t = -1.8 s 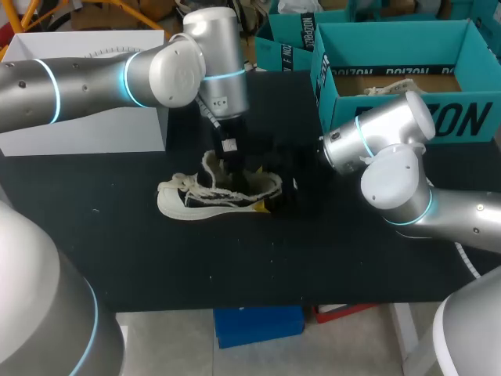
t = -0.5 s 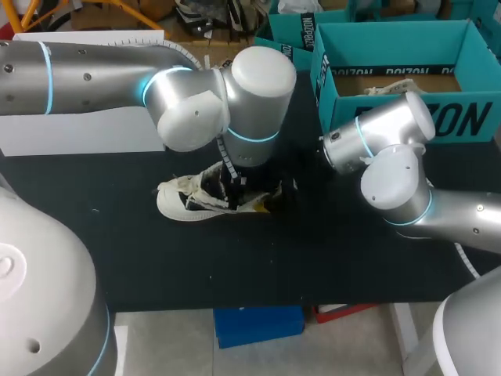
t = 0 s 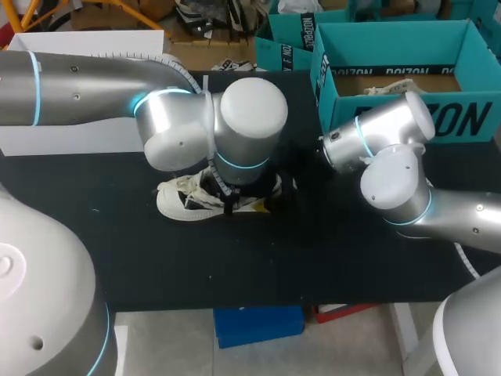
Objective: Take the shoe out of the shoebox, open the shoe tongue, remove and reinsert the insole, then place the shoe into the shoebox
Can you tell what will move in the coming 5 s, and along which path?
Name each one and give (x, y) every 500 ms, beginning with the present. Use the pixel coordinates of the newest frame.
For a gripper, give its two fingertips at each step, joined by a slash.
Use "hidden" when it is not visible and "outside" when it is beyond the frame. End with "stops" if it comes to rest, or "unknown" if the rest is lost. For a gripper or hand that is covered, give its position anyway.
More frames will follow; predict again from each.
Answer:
robot's left gripper: (226, 198)/(225, 209) (227, 198)/(226, 209) (225, 197)/(225, 207) (225, 205)/(225, 206) (223, 204)/(224, 205) (222, 199)/(222, 200) (221, 195)/(221, 196) (223, 192)/(223, 193) (231, 193)/(231, 195) (244, 190)/(244, 204) (250, 187)/(250, 199)

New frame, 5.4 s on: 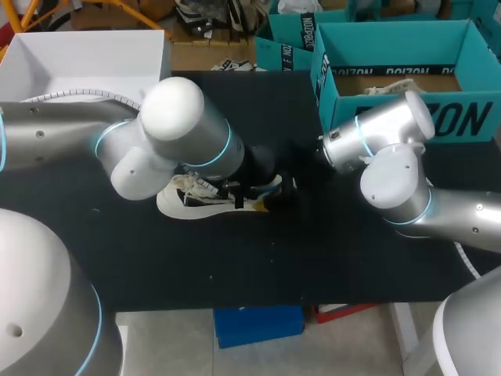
blue and white insole: (225, 191) (225, 190) (228, 186) (237, 160) (242, 148) (246, 140) (248, 126) (248, 107) (249, 88) (249, 81) (249, 83)
robot's left gripper: (259, 186)/(258, 197) (259, 192)/(259, 195) (250, 183)/(250, 186) (257, 147)/(256, 150) (256, 123)/(255, 126) (256, 123)/(255, 126) (250, 100)/(249, 103) (246, 70)/(245, 72) (245, 49)/(245, 50) stops

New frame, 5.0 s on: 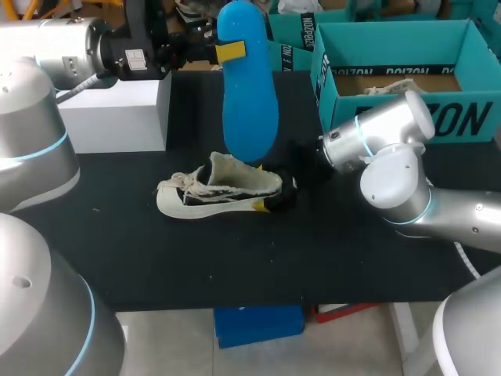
robot's right gripper: (252, 207)/(252, 182) (255, 205)/(253, 177) (256, 188)/(254, 161) (251, 186)/(248, 158) (248, 184)/(244, 156) (246, 183)/(243, 155) (249, 180)/(247, 151) (253, 184)/(252, 153) (257, 191)/(256, 160) (260, 195)/(260, 164) (261, 201)/(261, 170)

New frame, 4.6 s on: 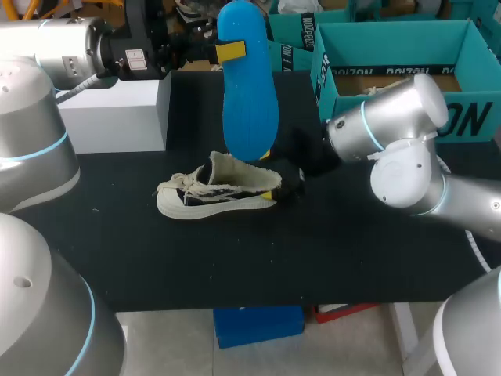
black and white canvas shoe: (219, 192) (219, 192) (219, 192) (219, 192) (219, 192) (219, 192) (219, 192) (219, 192) (219, 190) (228, 173) (248, 155)
robot's right gripper: (260, 197)/(260, 165) (261, 202)/(262, 171) (261, 203)/(261, 172) (264, 194)/(262, 164) (259, 175)/(256, 148) (241, 174)/(240, 149) (234, 182)/(233, 156) (229, 185)/(228, 166) (229, 176)/(229, 175) (232, 163)/(232, 162) (265, 139)/(265, 138)

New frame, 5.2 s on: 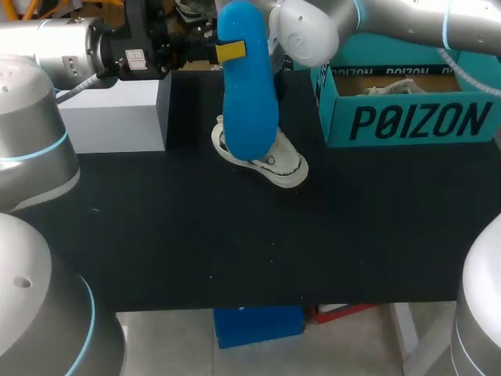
black and white canvas shoe: (258, 150) (252, 142) (247, 151) (243, 159) (244, 166) (246, 173) stops
robot's right gripper: (270, 139)/(271, 139) (266, 138)/(267, 137) (256, 153)/(257, 152) (257, 161)/(258, 161) (258, 171)/(259, 171) (250, 176)/(270, 173) (247, 149)/(284, 151) (255, 131)/(289, 142) (258, 131)/(289, 144) (266, 118)/(292, 138) (264, 118)/(284, 143)

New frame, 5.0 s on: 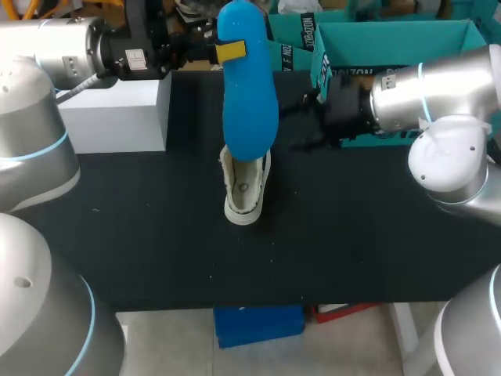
blue and white insole: (249, 83) (249, 83) (249, 83) (249, 82) (251, 80) (248, 99) (246, 126) (242, 168) (224, 210) (218, 222) (219, 205)
robot's left gripper: (245, 45)/(244, 47) (245, 45)/(244, 47) (245, 45)/(244, 47) (245, 44)/(244, 46) (253, 66)/(253, 69) (248, 112)/(247, 117) (250, 121)/(250, 125) (250, 194)/(249, 197) (230, 244)/(230, 247) (226, 248)/(226, 250) (227, 233)/(227, 235)
robot's right gripper: (264, 118)/(284, 143) (265, 123)/(279, 150) (274, 121)/(283, 146) (279, 119)/(284, 144) stops

